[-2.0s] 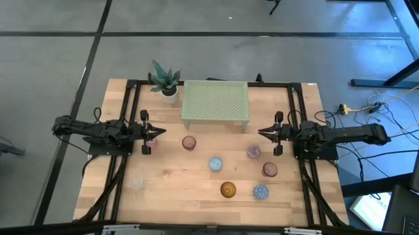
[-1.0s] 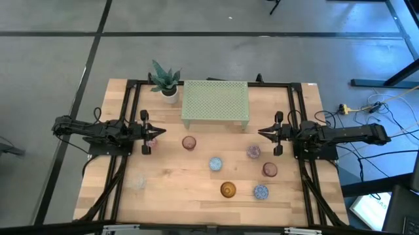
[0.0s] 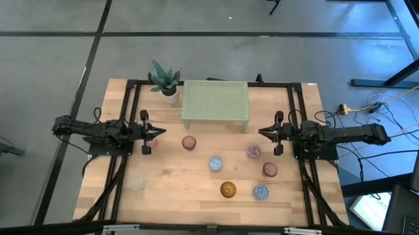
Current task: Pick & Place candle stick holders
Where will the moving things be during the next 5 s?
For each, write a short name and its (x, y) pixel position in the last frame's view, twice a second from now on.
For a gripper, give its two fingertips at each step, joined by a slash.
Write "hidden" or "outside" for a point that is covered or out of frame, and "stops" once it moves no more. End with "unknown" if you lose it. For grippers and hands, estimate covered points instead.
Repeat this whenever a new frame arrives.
mauve glass candle holder: (189, 143) (189, 143) (189, 143) (189, 143) (189, 143) (189, 143) (189, 143) (189, 143) (189, 143) (189, 144) (190, 127)
robot's left gripper: (166, 131)/(166, 131) (166, 134)/(166, 134) (163, 130)/(163, 131) (160, 123)/(160, 125) (163, 115)/(164, 120) (176, 118)/(177, 124) (185, 128)/(186, 133) (184, 132)/(187, 136) (185, 136)/(187, 140) (188, 137)/(189, 138) (201, 137)/(201, 138)
robot's right gripper: (258, 131)/(258, 130) (264, 126)/(264, 124) (270, 115)/(270, 114) (266, 116)/(267, 111) (265, 112)/(267, 105) stops

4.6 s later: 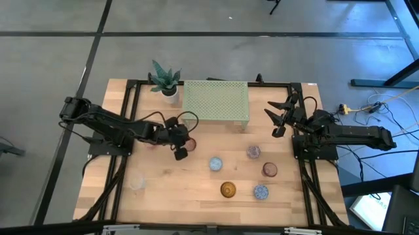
mauve glass candle holder: (189, 144) (190, 123) (190, 102) (190, 85) stops
robot's left gripper: (190, 138)/(190, 139) (203, 135)/(203, 136) (196, 96)/(196, 97) (187, 80)/(187, 81) (186, 77)/(186, 77) (187, 81)/(188, 81) (186, 80)/(188, 81) (188, 76)/(190, 78) (192, 70)/(194, 72) (191, 96)/(191, 99) (188, 127)/(187, 130)

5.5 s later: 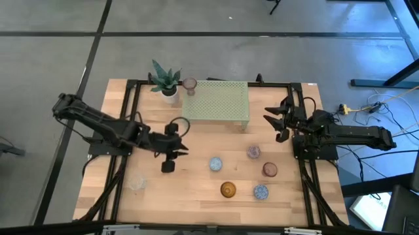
clear glass candle holder: (137, 185) (137, 185) (137, 185) (137, 185) (137, 185) (137, 185) (137, 185) hidden hidden hidden (172, 163)
robot's left gripper: (188, 150)/(188, 153) (173, 158)/(172, 162) (162, 165)/(161, 168) (160, 159)/(160, 162) (155, 154)/(156, 157) (145, 160)/(145, 163) (138, 174)/(138, 177) (138, 173)/(138, 177) (138, 174)/(138, 176) (144, 174)/(144, 174) (174, 154)/(174, 154)
robot's right gripper: (264, 115)/(265, 109) (264, 115)/(265, 109) (265, 114)/(266, 108) (264, 115)/(265, 109) (250, 123)/(250, 117) stops

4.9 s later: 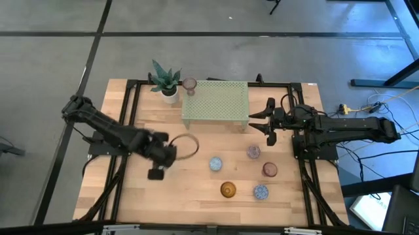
clear glass candle holder: (164, 170) (198, 135) (209, 101) (202, 86) (202, 87) (202, 89) (203, 90) (204, 91) stops
robot's left gripper: (168, 160)/(168, 160) (202, 130)/(202, 131) (207, 94)/(208, 95) (200, 86)/(201, 86) (198, 83)/(199, 83) (198, 84)/(199, 85) (198, 86)/(199, 86) (200, 85)/(201, 86) (203, 88)/(203, 89) (203, 86)/(204, 87) (202, 84)/(202, 85)

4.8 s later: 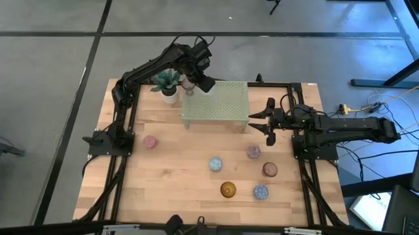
robot's left gripper: (202, 85)/(203, 85) (202, 85)/(203, 86) (203, 84)/(204, 85) (201, 80)/(203, 82) (202, 80)/(204, 81) (202, 77)/(204, 79) (202, 76)/(203, 79) (199, 99)/(199, 103) (197, 134)/(197, 137) (197, 139)/(197, 142) (197, 140)/(197, 143)
robot's right gripper: (248, 123)/(249, 117) (248, 123)/(249, 117) (248, 123)/(249, 117) (248, 123)/(249, 117) (248, 124)/(249, 117) (248, 124)/(248, 118) (248, 125)/(248, 119) (246, 138)/(245, 132) (238, 148)/(237, 142) (229, 171)/(227, 166) (230, 185)/(228, 179)

